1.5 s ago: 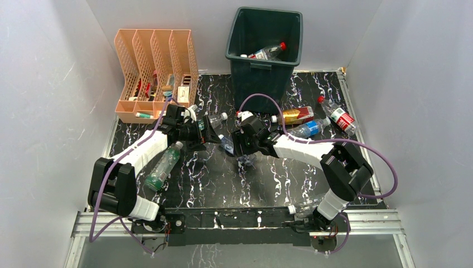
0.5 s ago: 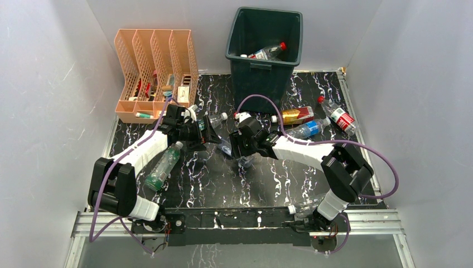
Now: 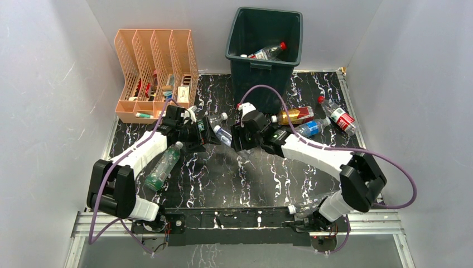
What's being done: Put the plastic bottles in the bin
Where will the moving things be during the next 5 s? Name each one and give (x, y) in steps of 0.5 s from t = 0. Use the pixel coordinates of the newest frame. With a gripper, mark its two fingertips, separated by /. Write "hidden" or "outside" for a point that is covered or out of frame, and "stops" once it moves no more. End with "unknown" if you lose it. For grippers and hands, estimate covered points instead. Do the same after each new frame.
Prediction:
small clear bottle with pale blue label: (231, 141) (234, 102) (237, 62) (259, 32) (277, 19) hidden hidden hidden hidden hidden hidden
robot's left gripper: (206, 150)/(221, 143) (204, 148)/(219, 142) (204, 148)/(219, 142) (204, 149)/(220, 142) (205, 149)/(220, 143) (205, 149)/(220, 143) (199, 135)/(217, 131) (193, 125)/(212, 124) (191, 121)/(210, 122) (193, 133)/(212, 133) (200, 141)/(213, 140)
robot's right gripper: (232, 145)/(244, 140) (226, 107)/(240, 102) (232, 64)/(246, 60) (264, 26)/(279, 26) (272, 32)/(287, 34) (268, 36)/(285, 38) (248, 79)/(265, 78) (235, 100)/(250, 98) (230, 107)/(246, 105) (230, 116)/(245, 114) (231, 119)/(246, 117)

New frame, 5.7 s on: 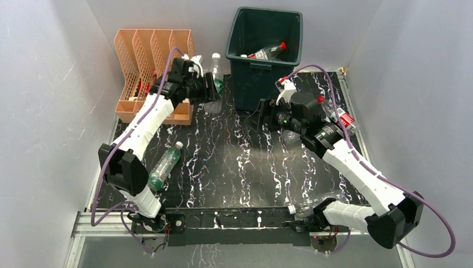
clear bottle with dark green label: (214, 84) (226, 53) (238, 29) (257, 49) (262, 54) stops
robot's left gripper: (209, 102)/(220, 100) (214, 54)/(226, 52) (237, 43)/(246, 40) (236, 39)/(248, 34) (210, 50)/(223, 44) (195, 124)/(211, 119) (181, 147)/(200, 141) (172, 157)/(193, 152) (158, 154)/(180, 150) (160, 159)/(182, 156) (175, 159)/(190, 159)
robot's right gripper: (245, 121)/(260, 118) (251, 130)/(266, 127) (253, 135)/(269, 133) (254, 137)/(269, 135) (252, 138)/(268, 136) (247, 142)/(263, 141) (241, 143)/(257, 142) (238, 142)/(254, 141) (237, 142)/(252, 140) stops

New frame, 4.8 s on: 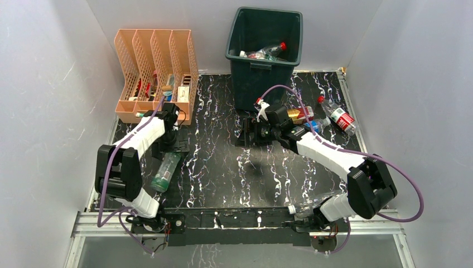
green-tinted bottle with white cap: (167, 167) (182, 166) (198, 164) (210, 161) (218, 158) (223, 154) (228, 151) (236, 144) (241, 138) stops
robot's left gripper: (162, 159)/(183, 157) (180, 159)/(191, 159) (196, 158)/(205, 157) (207, 155)/(216, 153) (213, 151)/(222, 150) (216, 152)/(224, 150) (221, 148)/(229, 146) (225, 145)/(233, 143) (233, 138)/(241, 134) (237, 135)/(243, 131) (235, 136)/(245, 131)
robot's right gripper: (236, 143)/(251, 142) (235, 144)/(250, 143) (236, 144)/(250, 143) (238, 145)/(253, 143) (238, 145)/(254, 143) (239, 145)/(254, 144) (238, 146)/(253, 145) (237, 150)/(251, 148) (233, 156)/(246, 153) stops

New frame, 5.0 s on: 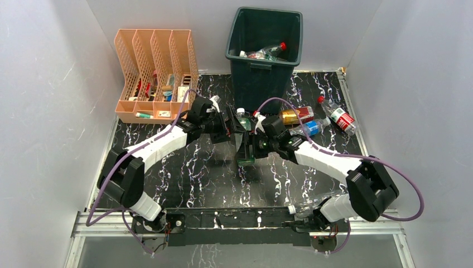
green-tinted bottle with white cap: (245, 138) (246, 131) (243, 84) (252, 28) (276, 19) (256, 48) stops
robot's left gripper: (230, 139)/(246, 131) (219, 134)/(237, 128) (209, 136)/(228, 131) (212, 156)/(230, 151) (216, 155)/(233, 150) (222, 155)/(239, 151) stops
robot's right gripper: (235, 157)/(247, 155) (238, 151)/(250, 149) (230, 110)/(244, 106) (240, 44)/(253, 43) (261, 30)/(274, 31) (258, 35)/(274, 36) (258, 45)/(274, 45) (272, 49)/(290, 48) (277, 86)/(294, 87) (277, 114)/(293, 121) (294, 119)/(309, 130)

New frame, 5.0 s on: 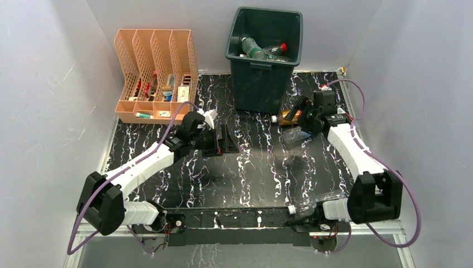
clear bottle with bright blue label: (305, 131) (305, 131) (305, 131) (303, 138) (301, 142) (302, 121) (297, 59) (283, 26) (262, 48) hidden hidden
robot's right gripper: (286, 118)/(302, 128) (304, 119)/(318, 132) (303, 123)/(316, 136) (301, 129)/(313, 140) (294, 137)/(304, 145) (294, 121)/(304, 128) (300, 77)/(311, 83) (287, 31)/(296, 34) (269, 22)/(280, 25) (266, 25)/(279, 29) (277, 43)/(291, 42)

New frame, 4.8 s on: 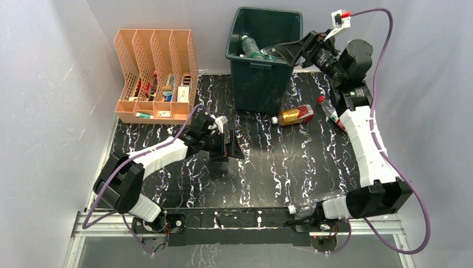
clear unlabelled bottle with white cap: (317, 204) (317, 204) (317, 204) (317, 204) (317, 204) (317, 204) (317, 204) (317, 204) (317, 204) (315, 203) (299, 194)
robot's left gripper: (229, 160)/(244, 157) (237, 160)/(252, 159) (241, 162)/(256, 161) (244, 161)/(259, 161) (252, 161)/(266, 163) (279, 183)/(291, 191) (296, 183)/(304, 191) (307, 194)/(312, 204) (310, 197)/(315, 208) (309, 202)/(312, 208) (284, 190)/(289, 196)
robot's right gripper: (277, 45)/(291, 43) (279, 70)/(295, 71) (280, 74)/(296, 75) (279, 75)/(295, 77) (279, 79)/(294, 82) (281, 85)/(296, 87) (282, 86)/(297, 88) (283, 79)/(298, 81) (281, 80)/(296, 83) stops

